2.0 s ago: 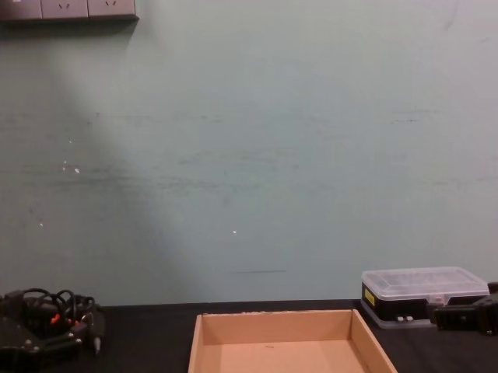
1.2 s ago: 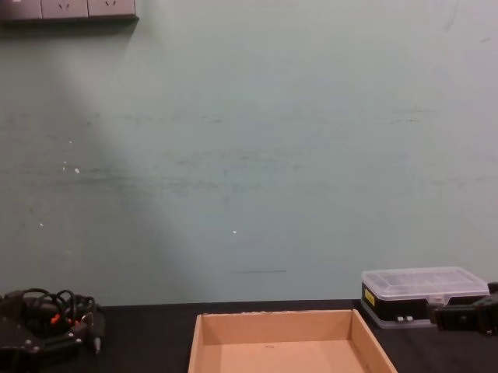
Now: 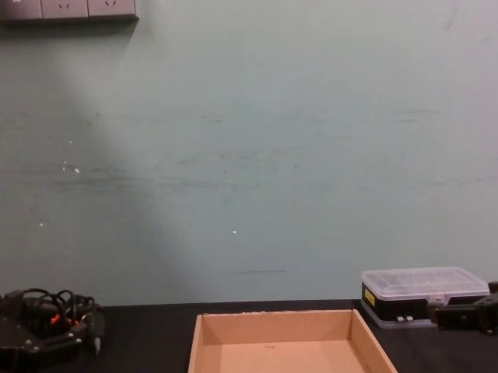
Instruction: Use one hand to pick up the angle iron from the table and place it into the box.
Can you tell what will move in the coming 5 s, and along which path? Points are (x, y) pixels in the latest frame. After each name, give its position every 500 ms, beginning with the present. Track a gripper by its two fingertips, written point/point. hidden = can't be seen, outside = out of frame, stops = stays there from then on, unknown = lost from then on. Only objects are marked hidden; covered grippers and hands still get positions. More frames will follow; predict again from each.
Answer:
robot's right gripper: (432, 313)/(491, 291) (431, 278)/(487, 257) (403, 241)/(451, 218) (411, 242)/(445, 216) (430, 310)/(447, 272) outside outside outside outside outside outside

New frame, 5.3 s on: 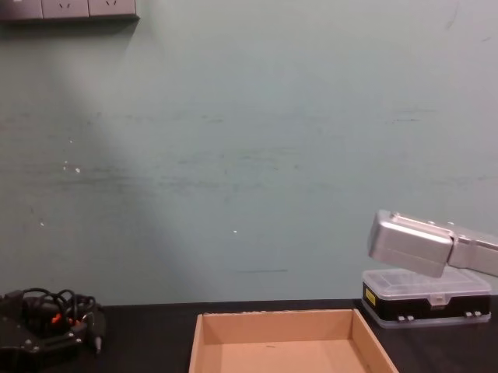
silver angle bracket: hidden hidden hidden hidden hidden (299, 313) (292, 328) (291, 341) (291, 351) stops
robot's right gripper: outside outside outside (326, 348)/(332, 328) (316, 305)/(329, 289) (292, 310)/(309, 296) (282, 326)/(299, 313) (283, 339)/(299, 326) (278, 343)/(303, 322) (275, 290)/(314, 265) (296, 235)/(335, 213)

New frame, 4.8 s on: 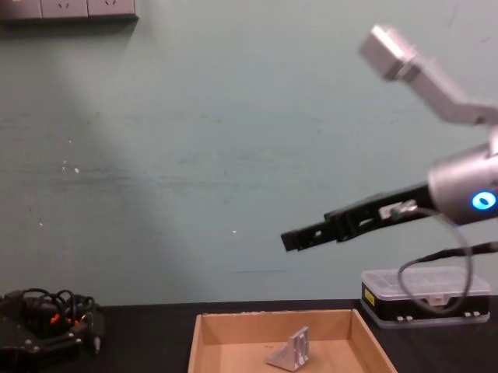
robot's right gripper: (287, 244)/(327, 222) (308, 260)/(342, 232) outside/(335, 328) outside outside outside outside outside outside outside outside

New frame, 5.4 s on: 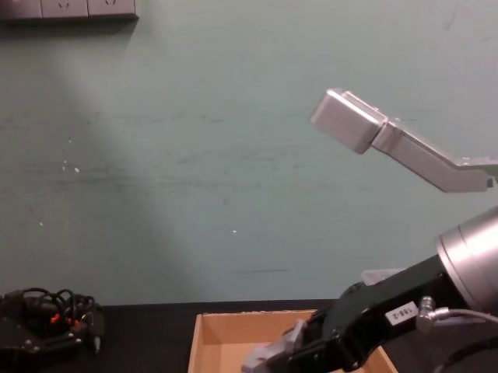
silver angle bracket: (274, 355) (296, 351) (309, 362) hidden hidden hidden (338, 371) stops
robot's right gripper: outside/(286, 348) (296, 361)/(311, 340) outside/(324, 357) outside/(331, 359) outside/(336, 335) (306, 308)/(342, 271) (346, 329)/(371, 285) outside outside outside outside

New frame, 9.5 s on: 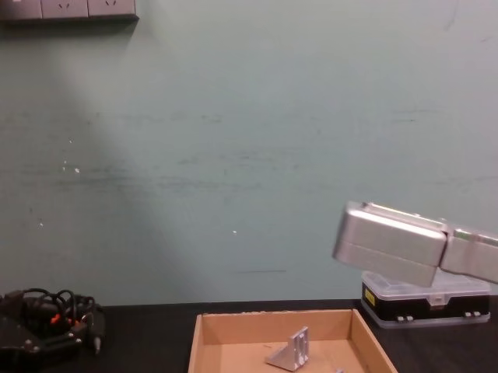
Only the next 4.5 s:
silver angle bracket: hidden hidden hidden hidden hidden hidden hidden (290, 335) (252, 319) (244, 354)
robot's right gripper: outside outside outside outside outside outside outside (292, 327)/(307, 305) (248, 320)/(265, 303) (241, 362)/(257, 345)

